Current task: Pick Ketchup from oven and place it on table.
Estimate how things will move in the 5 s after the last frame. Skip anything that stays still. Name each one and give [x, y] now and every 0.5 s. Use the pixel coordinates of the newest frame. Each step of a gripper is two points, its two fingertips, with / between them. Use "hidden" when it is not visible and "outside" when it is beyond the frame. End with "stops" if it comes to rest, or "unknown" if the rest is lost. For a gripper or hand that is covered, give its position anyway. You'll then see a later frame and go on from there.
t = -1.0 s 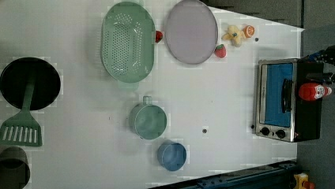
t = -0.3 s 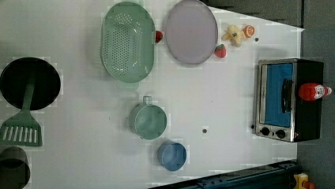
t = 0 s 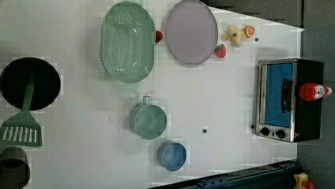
red ketchup bottle: [314, 91] [314, 91] [314, 91] [314, 92] [312, 93] [315, 90] hidden hidden [285, 68] [247, 82] [232, 90]
black robot gripper: outside [320, 86]/[323, 108] [326, 84]/[327, 106] [317, 84]/[319, 105] [311, 83]/[314, 103] [314, 82]/[317, 100] outside outside [273, 69]/[295, 88] [236, 83]/[254, 97] [221, 92]/[236, 104]

